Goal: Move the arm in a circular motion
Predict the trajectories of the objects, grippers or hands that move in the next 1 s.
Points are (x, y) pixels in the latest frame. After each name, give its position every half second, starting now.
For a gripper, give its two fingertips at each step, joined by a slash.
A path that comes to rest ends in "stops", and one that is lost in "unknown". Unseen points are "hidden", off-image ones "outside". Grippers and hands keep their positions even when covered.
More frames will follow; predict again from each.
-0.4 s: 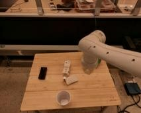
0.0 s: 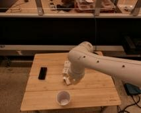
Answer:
robot's right gripper: (75, 83)/(72, 82) (61, 79)/(59, 78) (64, 65)/(62, 65)

